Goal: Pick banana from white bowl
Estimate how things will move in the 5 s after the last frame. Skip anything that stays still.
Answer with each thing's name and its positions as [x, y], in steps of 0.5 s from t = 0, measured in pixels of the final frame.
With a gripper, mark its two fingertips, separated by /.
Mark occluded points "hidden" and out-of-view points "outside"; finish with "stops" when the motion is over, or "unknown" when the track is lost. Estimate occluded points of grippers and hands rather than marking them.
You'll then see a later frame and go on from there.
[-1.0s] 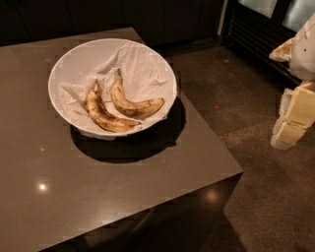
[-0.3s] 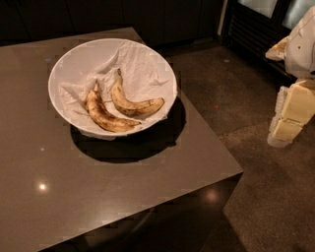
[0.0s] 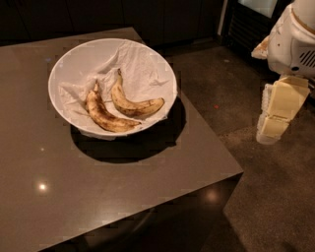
robot gripper: [265, 141]/[253, 55] [258, 140]/[241, 56] [239, 132]/[231, 53] [219, 123]/[220, 50] [214, 120]/[217, 48] [198, 111]/[202, 45] [182, 103]/[188, 42] [164, 98]/[170, 42] [142, 99]/[147, 47] [133, 101]/[139, 55] [130, 104]/[138, 61]

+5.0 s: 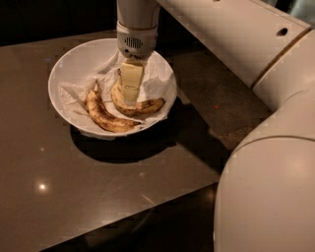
robot gripper: [130, 104]/[138, 61] [133, 106]/[140, 69] [133, 108]/[140, 74] [133, 109]/[138, 77] [132, 110]/[138, 79] [131, 112]/[137, 82] [130, 115]/[136, 90] [130, 117]/[135, 97] [130, 115]/[134, 101] [132, 113]/[135, 101] [134, 112]/[137, 100]

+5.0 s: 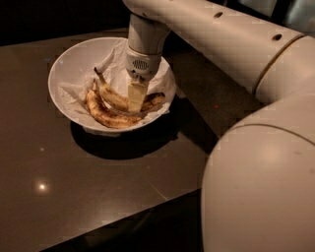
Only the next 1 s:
yellow spotted banana: [127, 99] [131, 98] [138, 97]
robot gripper: [134, 112]/[137, 100] [139, 112]/[143, 99] [148, 112]/[152, 98]

